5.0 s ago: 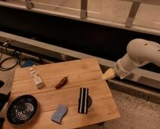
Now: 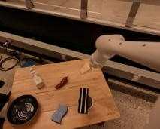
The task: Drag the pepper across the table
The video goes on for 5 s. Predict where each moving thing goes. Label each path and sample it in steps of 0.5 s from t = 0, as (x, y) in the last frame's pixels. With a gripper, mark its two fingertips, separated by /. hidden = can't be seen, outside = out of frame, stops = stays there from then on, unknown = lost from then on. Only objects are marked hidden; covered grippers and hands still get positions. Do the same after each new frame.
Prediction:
robot's right gripper: (82, 73)/(97, 68) (65, 71)/(81, 66) (62, 72)/(77, 66) (58, 73)/(73, 67) (55, 73)/(70, 67) (58, 76)/(72, 73) (55, 77)/(69, 74) (53, 78)/(68, 74) (51, 79)/(66, 75) (53, 79)/(68, 75) (54, 79)/(69, 76)

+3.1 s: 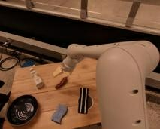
robot's right gripper: (54, 77)/(68, 74) (52, 78)/(66, 74) (51, 79)/(66, 75) (54, 79)/(68, 75) (54, 79)/(69, 77) (53, 80)/(68, 77) (51, 81)/(66, 77) (53, 83)/(68, 81) (53, 83)/(68, 82) (56, 83)/(66, 82) (57, 83)/(64, 82)

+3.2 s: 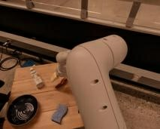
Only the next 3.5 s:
robot's right gripper: (52, 82)/(67, 79) (53, 83)/(68, 81) (54, 83)/(68, 82) (56, 83)/(64, 83) (59, 83)/(63, 82) stops

